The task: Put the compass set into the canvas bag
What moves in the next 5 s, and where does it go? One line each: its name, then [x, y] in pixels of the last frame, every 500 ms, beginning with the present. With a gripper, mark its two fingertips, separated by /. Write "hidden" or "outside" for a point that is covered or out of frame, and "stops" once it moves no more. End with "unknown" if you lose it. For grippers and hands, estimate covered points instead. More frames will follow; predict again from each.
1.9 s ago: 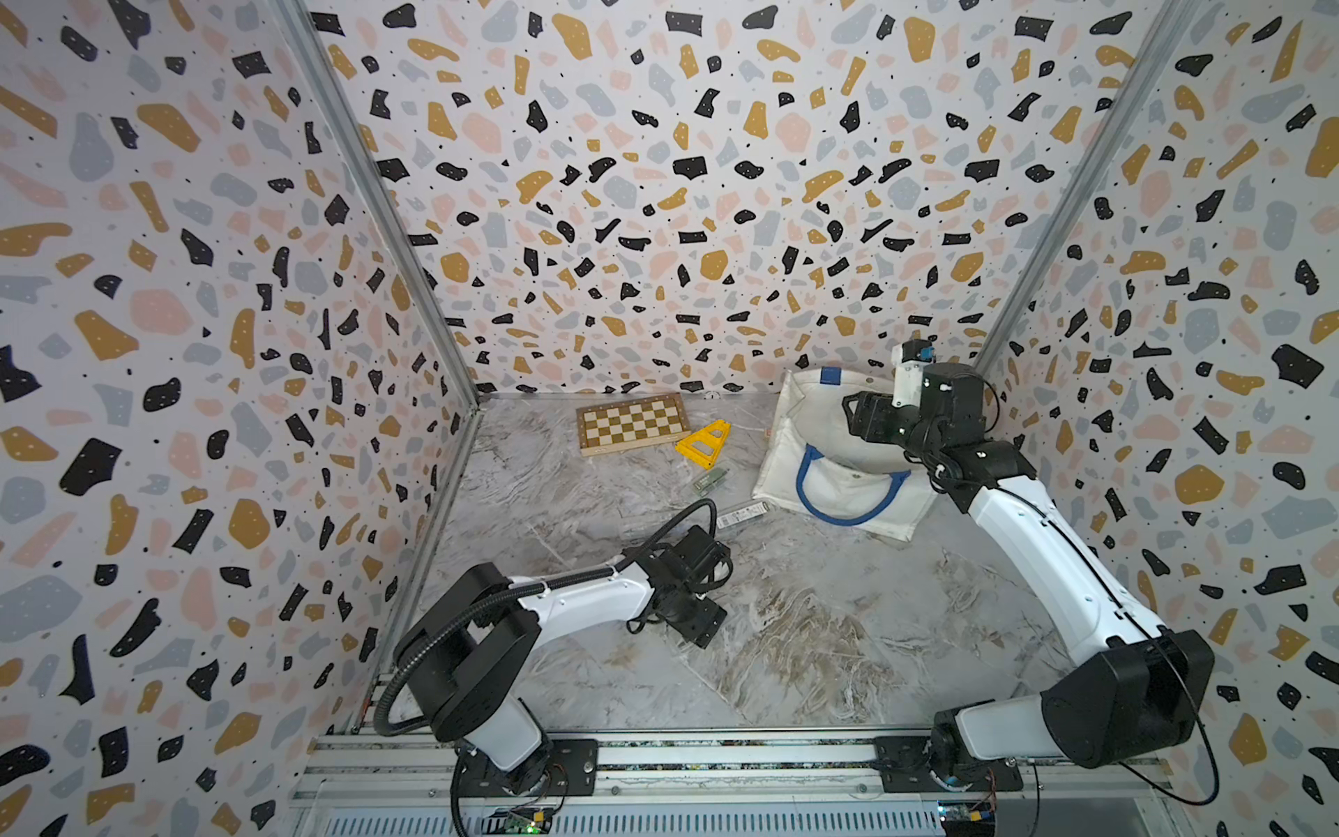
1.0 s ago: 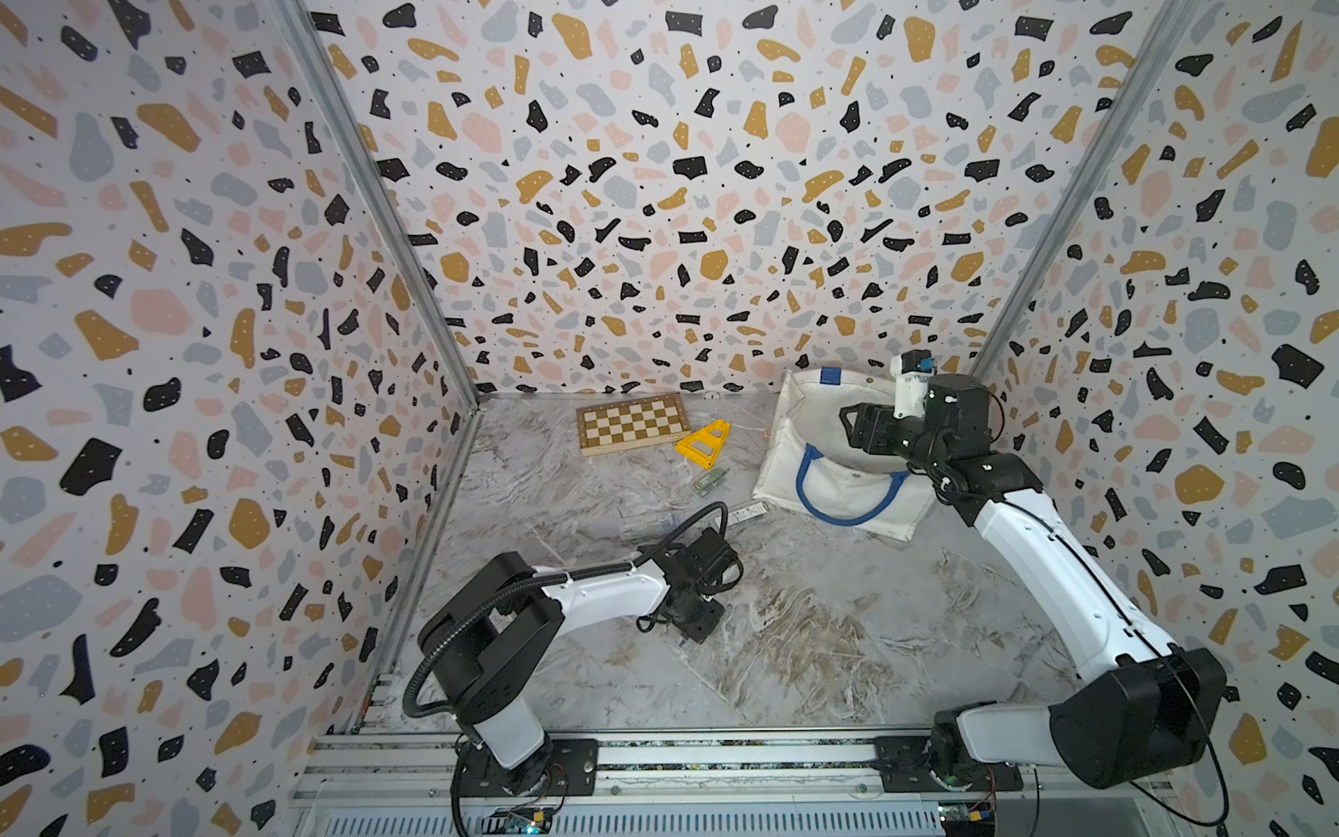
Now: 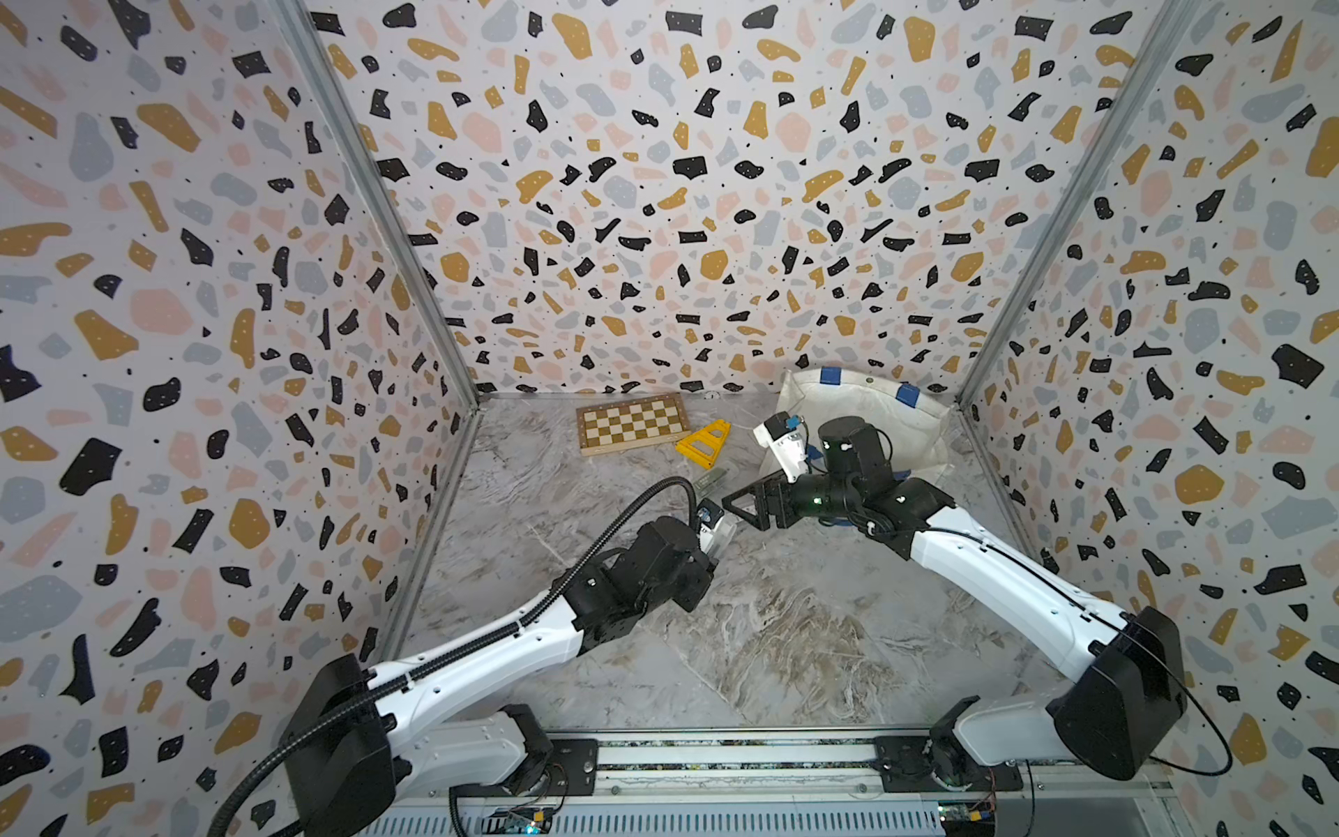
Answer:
clear compass case: [716, 536] [713, 531] [713, 529] [720, 506] [751, 446] [835, 387] [850, 415] [847, 444] stops
left gripper: [703, 550]/[713, 555] [701, 544]/[711, 550] [700, 544]/[716, 554] [699, 557]/[721, 566] [700, 584]/[720, 580] [703, 586]/[724, 580] [701, 585]/[722, 575] [701, 586]/[722, 570] [708, 574]/[729, 551] [717, 550]/[738, 523] [723, 542]/[746, 519]
right gripper: [722, 500]/[747, 525] [716, 524]/[734, 540] [716, 526]/[725, 536] [724, 499]/[733, 509] [757, 435]/[767, 448] [841, 368]/[847, 385] [851, 397]/[856, 414] [844, 427]/[850, 444] [846, 410]/[853, 436] [861, 381]/[869, 412] [855, 388]/[863, 419]

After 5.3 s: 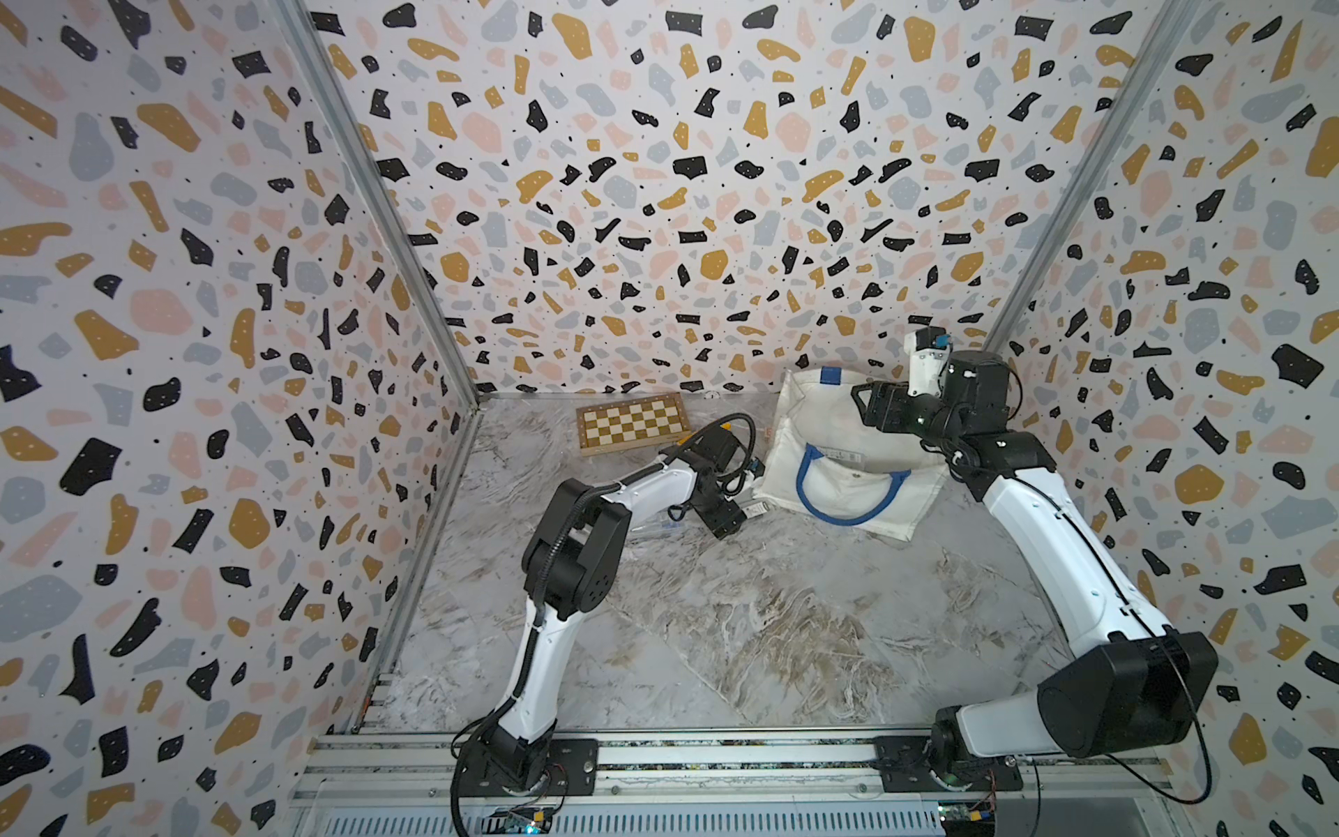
white-labelled compass case: [739, 515] [739, 515] [732, 527] [733, 525] [721, 504] [716, 506] [716, 506] [754, 458] [812, 386] [839, 433] [839, 451]
left gripper: [724, 536]/[747, 515] [724, 529]/[741, 513] [713, 550]/[728, 534] [712, 543]/[724, 543] [702, 518]/[714, 527] [698, 521]/[712, 532] [697, 521]/[713, 535] [697, 534]/[716, 541] [699, 553]/[719, 550] stops
right gripper: [851, 389]/[860, 421] [849, 389]/[860, 421] [849, 389]/[860, 421] [785, 423]/[803, 454] [737, 471]/[758, 494] [731, 493]/[748, 509] [732, 491]/[742, 502] [772, 442]/[780, 455] [831, 371]/[839, 388] [846, 415]/[853, 430] [836, 434]/[842, 451]

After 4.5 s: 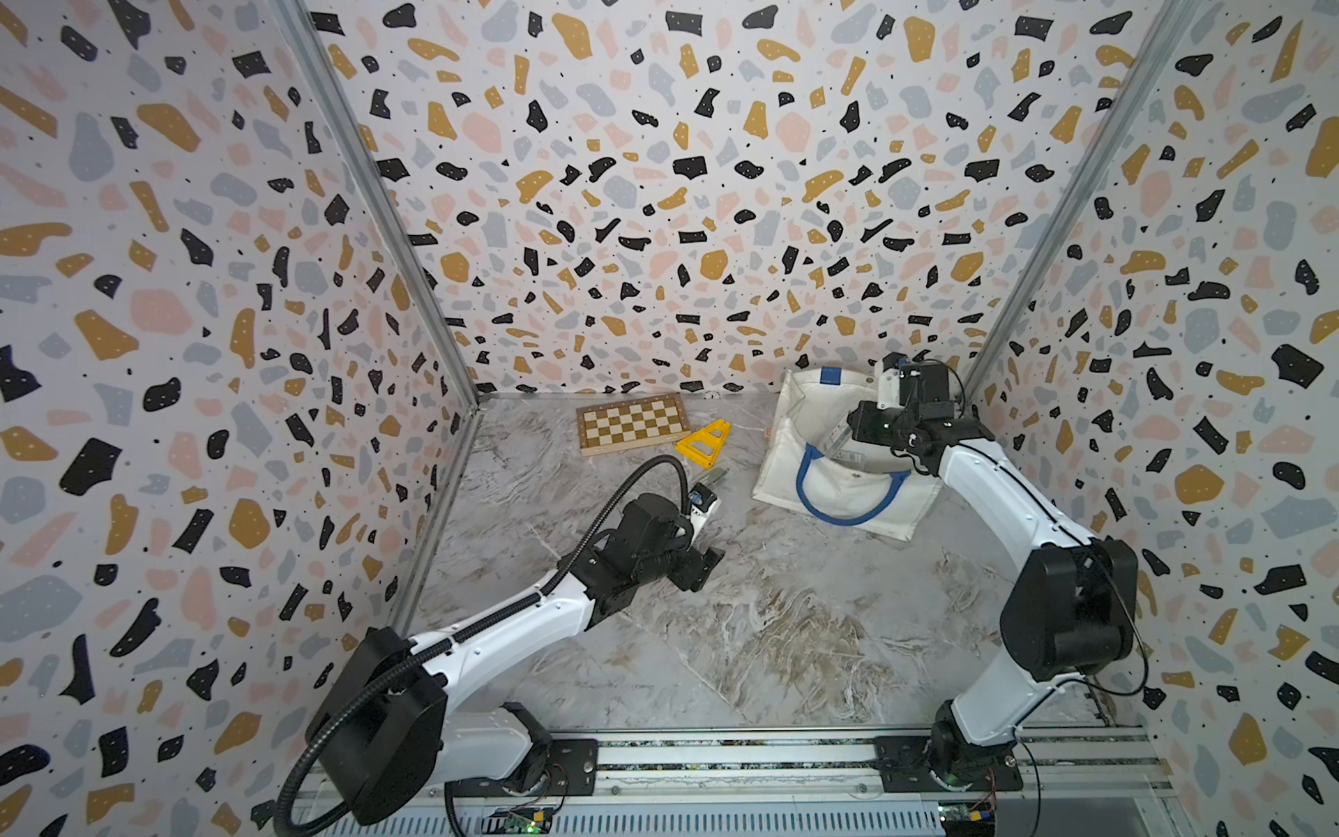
green compass case: [709, 479] [709, 479] [709, 479] [709, 479] [709, 479] [709, 479] [701, 485] [709, 460] [709, 473] [711, 477] [737, 460]
left gripper: [701, 559]/[724, 552] [699, 559]/[720, 550] [699, 541]/[720, 524] [697, 520]/[716, 494] [705, 505]/[725, 482] [705, 498]/[722, 477] [695, 506]/[710, 487] [693, 479]/[705, 488] [695, 488]/[707, 496] [697, 490]/[711, 498] [696, 505]/[718, 511]
right gripper: [847, 418]/[854, 433] [835, 435]/[841, 452] [844, 414]/[852, 440] [859, 387]/[867, 418] [852, 395]/[862, 426] [850, 394]/[860, 427] [844, 397]/[856, 431] [797, 408]/[818, 439] [718, 458]/[741, 481] [718, 458]/[728, 471] [744, 436]/[755, 448]

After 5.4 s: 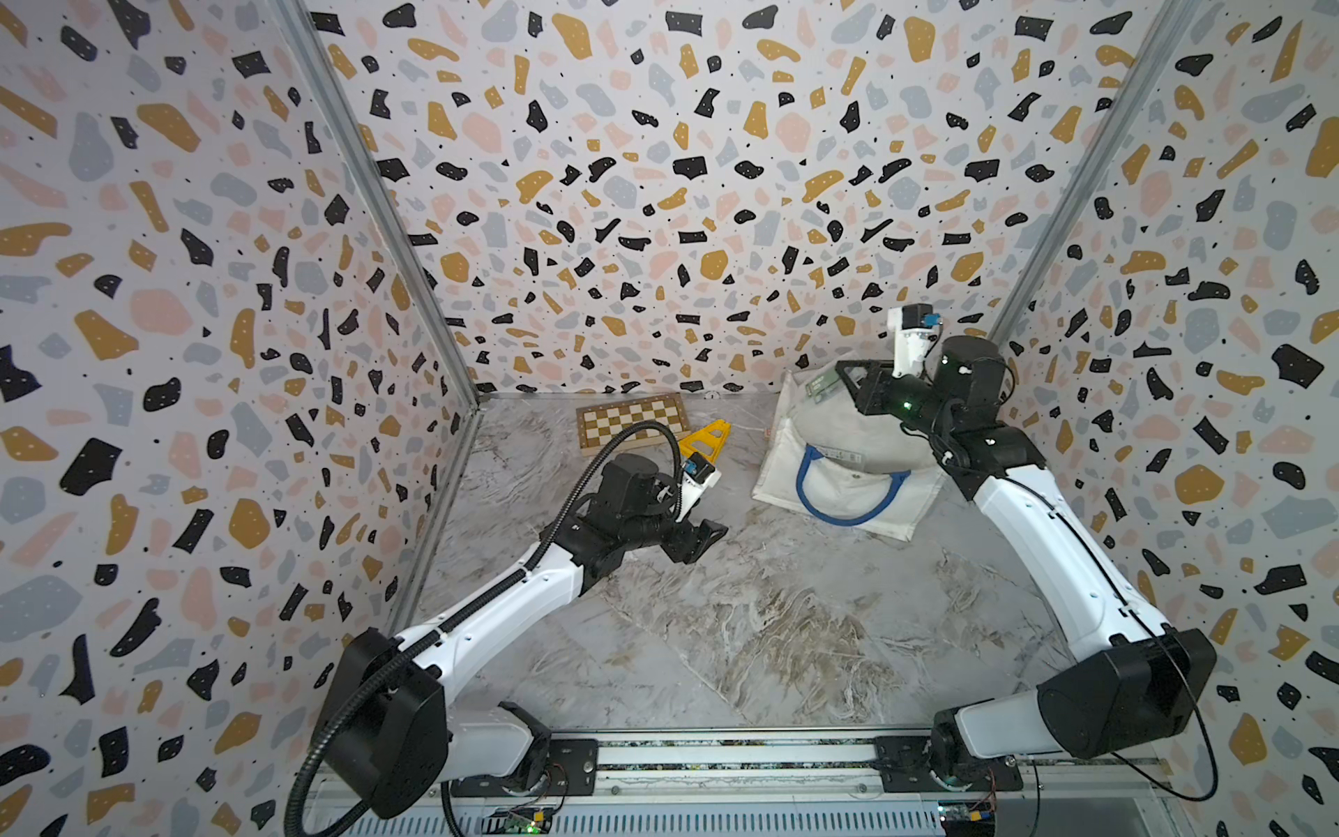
green compass case: [822, 383] [843, 435] [843, 443] hidden hidden hidden hidden hidden hidden hidden hidden
clear case with blue compass: hidden hidden hidden hidden [657, 529] [657, 529] [660, 525] [685, 495] [694, 473] stops
left gripper: [703, 534]/[726, 529] [709, 538]/[732, 536] [700, 547]/[723, 540] [676, 557]/[700, 542] [647, 557]/[675, 538] [643, 546]/[669, 529] [647, 540]/[668, 525] [670, 510]/[685, 510] [678, 488]/[690, 496] stops
right gripper: [835, 364]/[845, 383] [849, 412]/[856, 429] [840, 424]/[845, 444] [842, 409]/[850, 435] [856, 377]/[867, 410] [850, 383]/[863, 417] [833, 390]/[848, 423] [771, 414]/[793, 444] [712, 452]/[738, 476] [701, 465]/[719, 483] [707, 458]/[717, 470]

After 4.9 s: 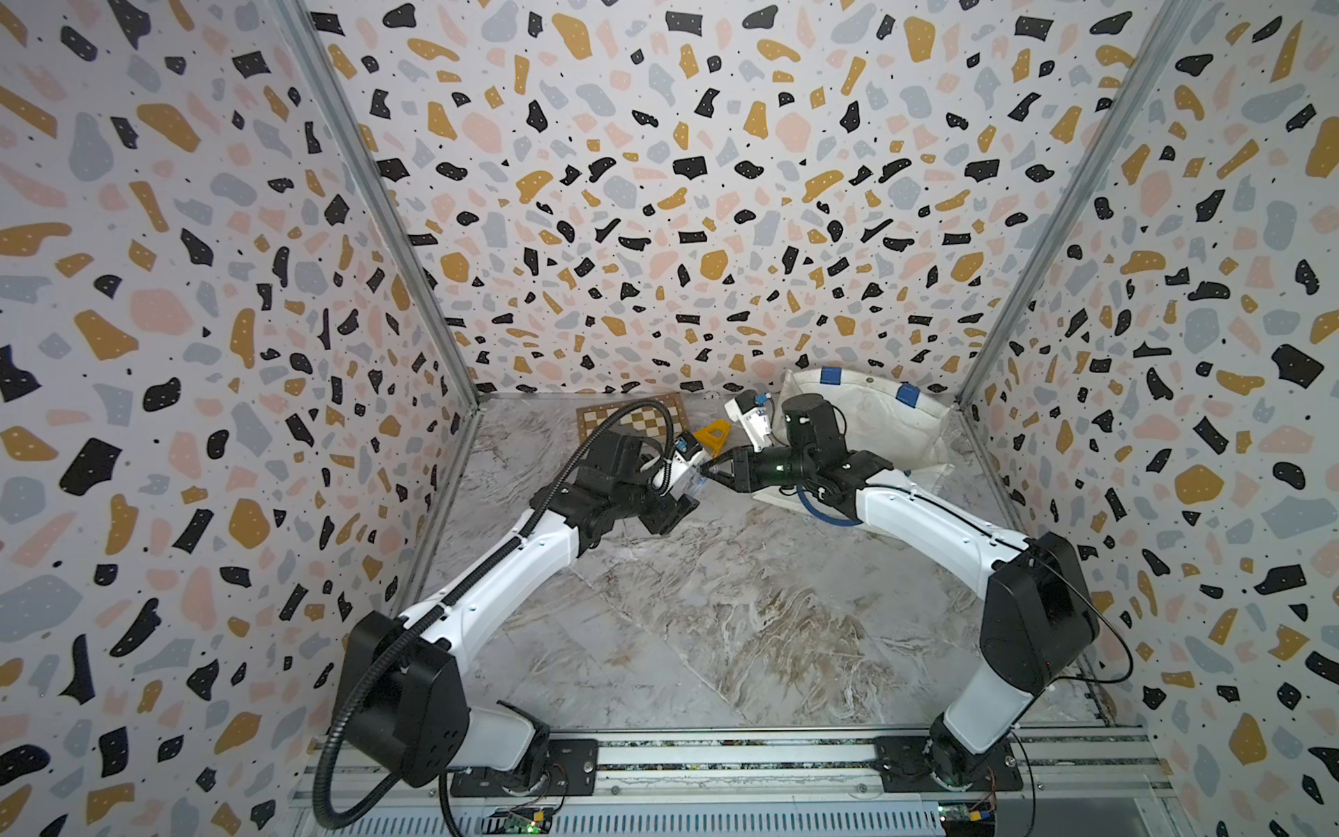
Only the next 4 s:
clear case with blue compass: [693, 473] [735, 445] [815, 443] hidden hidden hidden hidden hidden hidden
left gripper: [676, 492]/[697, 502] [671, 519]/[694, 513] [670, 528]/[693, 522] [668, 530]/[691, 524] [662, 525]/[685, 519] [641, 527]/[662, 523] [594, 536]/[614, 536] [573, 535]/[595, 535] [565, 531]/[588, 531]
right gripper: [701, 465]/[711, 477] [750, 427]/[760, 440] [817, 427]/[822, 443] [845, 423]/[852, 450] [862, 408]/[868, 441] [876, 488]/[895, 508] [888, 543]/[915, 551] [892, 526]/[921, 537] [893, 515]/[923, 527]

